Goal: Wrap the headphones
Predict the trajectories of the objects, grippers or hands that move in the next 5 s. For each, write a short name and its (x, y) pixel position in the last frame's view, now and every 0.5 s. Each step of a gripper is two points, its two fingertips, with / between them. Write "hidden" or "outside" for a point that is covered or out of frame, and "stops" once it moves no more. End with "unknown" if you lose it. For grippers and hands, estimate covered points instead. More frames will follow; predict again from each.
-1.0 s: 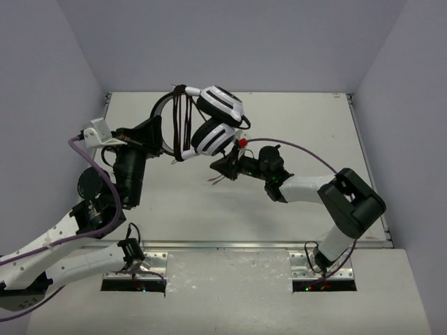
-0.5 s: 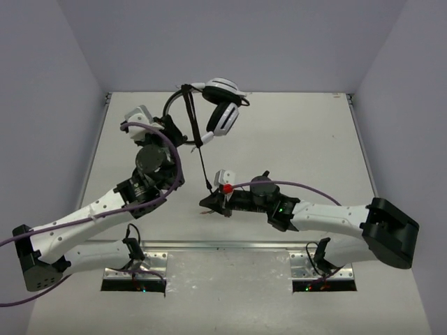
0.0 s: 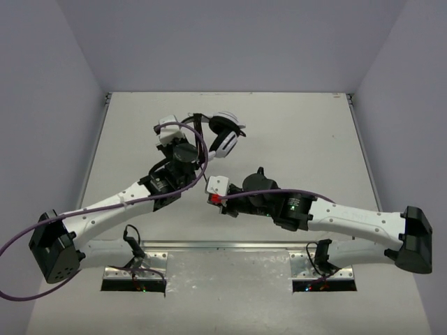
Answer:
black and white headphones with cable: (213, 135) (218, 169) (220, 189) (225, 185) (226, 181) (232, 170) (235, 159) (239, 159) (253, 174) (262, 193) (259, 202)
robot's left gripper: (173, 134)/(176, 133) (181, 162)/(184, 161) (193, 172)/(195, 172) (193, 169)/(195, 170) (193, 162)/(195, 162) (195, 151)/(198, 152) (196, 145)/(198, 145) (205, 143)/(208, 143) (223, 160)/(225, 160) (232, 181)/(234, 181) (230, 189)/(236, 189)
robot's right gripper: (207, 202)/(207, 201) (222, 176)/(223, 174) (221, 147)/(221, 146) (230, 146)/(230, 145) (234, 148)/(235, 143) (238, 155)/(243, 145) (267, 150)/(288, 144) (298, 154)/(324, 159) (325, 137)/(355, 146) (304, 169)/(332, 172) (299, 177)/(325, 179)

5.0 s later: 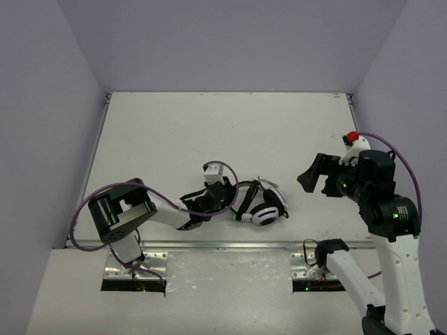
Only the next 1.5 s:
robot's left gripper: (231, 189)/(236, 189) (208, 189)/(230, 184) (166, 174)/(193, 161) (128, 173)/(157, 161)
robot's right gripper: (299, 177)/(325, 179) (298, 177)/(324, 178) (312, 193)/(342, 190) (331, 198)/(364, 197)

